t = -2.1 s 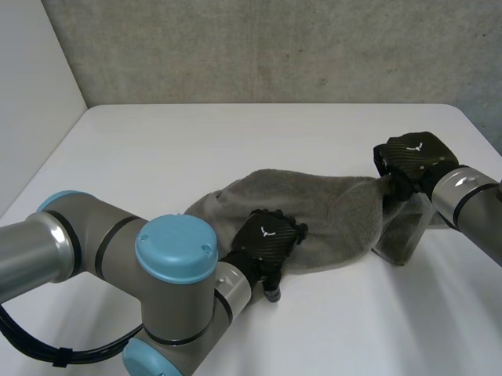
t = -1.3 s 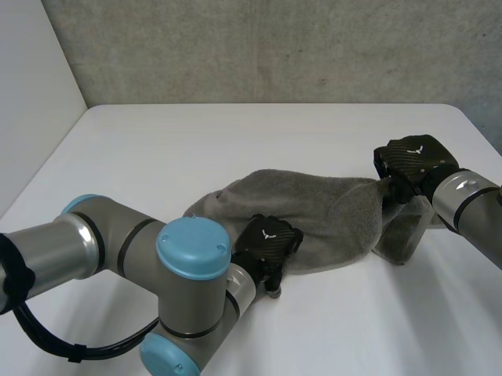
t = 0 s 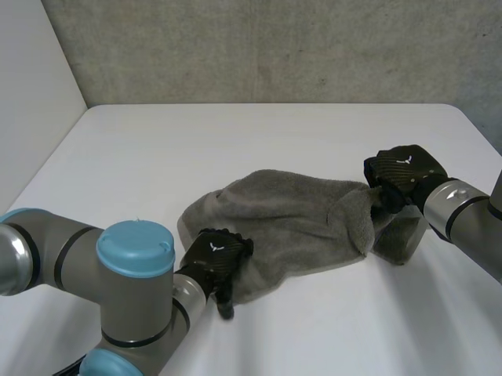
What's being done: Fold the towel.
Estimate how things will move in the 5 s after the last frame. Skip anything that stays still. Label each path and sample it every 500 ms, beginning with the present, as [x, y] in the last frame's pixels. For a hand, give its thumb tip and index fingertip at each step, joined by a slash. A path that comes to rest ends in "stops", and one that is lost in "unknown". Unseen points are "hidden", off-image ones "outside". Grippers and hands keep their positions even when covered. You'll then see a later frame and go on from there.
gray towel: [297, 227] [303, 222] [314, 200] [306, 200] [290, 152] [263, 130] [256, 190] [250, 187] [255, 195] [253, 193] [248, 166]
left hand: [227, 315]/[249, 251] [225, 271]/[247, 227] [176, 188]/[189, 147] [136, 129]/[142, 96] [133, 91]/[139, 70] [118, 84]/[124, 63] [116, 150]/[122, 123] [109, 149]/[111, 124] [113, 156]/[115, 132] [115, 158]/[117, 133] [109, 135]/[111, 110]
right hand: [389, 210]/[373, 186] [389, 212]/[372, 188] [412, 177]/[391, 151] [402, 181]/[376, 157] [379, 136]/[359, 112] [386, 140]/[356, 113] [366, 219]/[330, 190] [353, 226]/[327, 181] [339, 267]/[317, 221] [346, 249]/[332, 214] [368, 205]/[361, 176]

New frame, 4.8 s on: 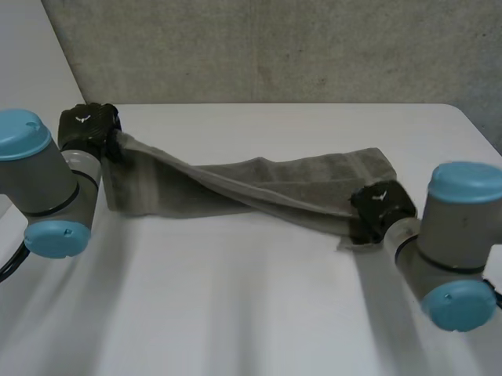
gray towel: [251, 188] [244, 134] [238, 80] [240, 92] [247, 148] [249, 180] [257, 186] [268, 201] [262, 203] [255, 205] [253, 206]
left hand: [116, 157]/[118, 132] [98, 101]/[100, 77] [80, 45]/[82, 22] [76, 62]/[79, 39] [82, 129]/[85, 104] [83, 169]/[88, 142] [75, 179]/[81, 150] [74, 196]/[80, 159] [95, 196]/[95, 148] [116, 195]/[109, 137] [134, 205]/[132, 139]
right hand: [361, 240]/[355, 210] [379, 154]/[370, 124] [397, 68]/[386, 38] [396, 91]/[383, 62] [383, 185]/[366, 158] [380, 236]/[362, 209] [416, 213]/[390, 183] [447, 189]/[412, 152] [419, 180]/[387, 137] [390, 172]/[362, 122] [392, 191]/[368, 150]

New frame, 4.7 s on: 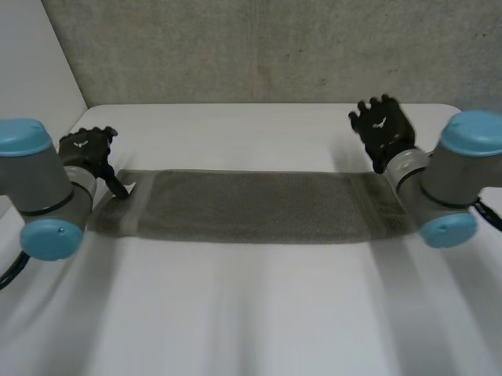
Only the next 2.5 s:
gray towel: [253, 206] [254, 206] [293, 210] [325, 216] [287, 216] [284, 219]
left hand: [125, 195]/[115, 133] [141, 212]/[143, 143] [148, 217]/[157, 143] [152, 199]/[160, 120] [170, 188]/[179, 106] [184, 201]/[195, 121]
right hand: [379, 168]/[352, 116] [400, 207]/[379, 173] [448, 225]/[437, 200] [404, 211]/[395, 180] [290, 217]/[267, 180] [373, 260]/[345, 210]

